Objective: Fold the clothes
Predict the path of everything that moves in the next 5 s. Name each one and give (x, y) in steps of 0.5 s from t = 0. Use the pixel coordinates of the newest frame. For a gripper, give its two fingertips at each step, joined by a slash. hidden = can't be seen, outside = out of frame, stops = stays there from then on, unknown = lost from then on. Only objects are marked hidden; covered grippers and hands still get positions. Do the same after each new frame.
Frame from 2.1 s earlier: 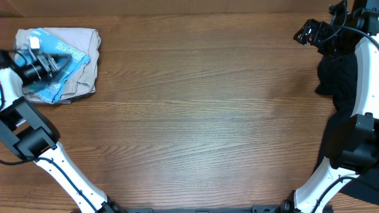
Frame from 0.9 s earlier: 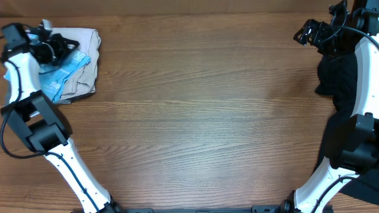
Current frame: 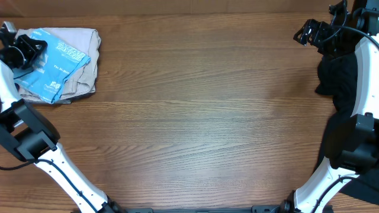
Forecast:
robot's left gripper: (44, 43)/(44, 42) (14, 78)/(14, 78) (15, 87)/(15, 87) outside (30, 40)/(43, 29) (46, 49)/(74, 32) stops
robot's right gripper: (294, 38)/(319, 49) (294, 38)/(318, 49) (294, 38)/(318, 49) (294, 38)/(319, 49) (294, 38)/(318, 49) (294, 38)/(319, 49) (294, 38)/(318, 49) (297, 32)/(323, 42) (297, 52)/(341, 39) (302, 154)/(347, 132) (275, 137)/(313, 120)

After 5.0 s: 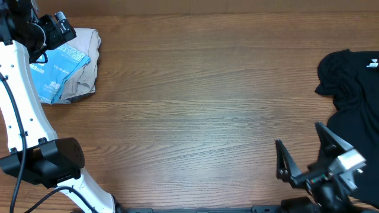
robot's left gripper: (46, 49)/(74, 32) (46, 49)/(74, 32) (46, 49)/(74, 32) (46, 49)/(74, 32) (46, 49)/(74, 32) (46, 49)/(74, 32) (46, 49)/(74, 32) (20, 40)/(65, 25) (59, 106)/(105, 103) (92, 133)/(126, 129) (96, 115)/(129, 115)
robot's right gripper: (276, 138)/(315, 121) (264, 124)/(298, 111) (262, 122)/(293, 115) (265, 122)/(295, 119) stops

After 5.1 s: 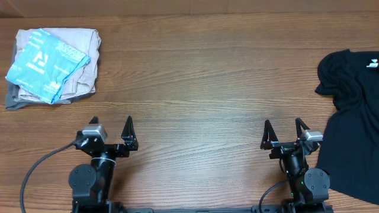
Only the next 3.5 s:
robot's left gripper: (97, 118)/(129, 117) (98, 127)/(128, 124) (99, 127)/(131, 126) stops

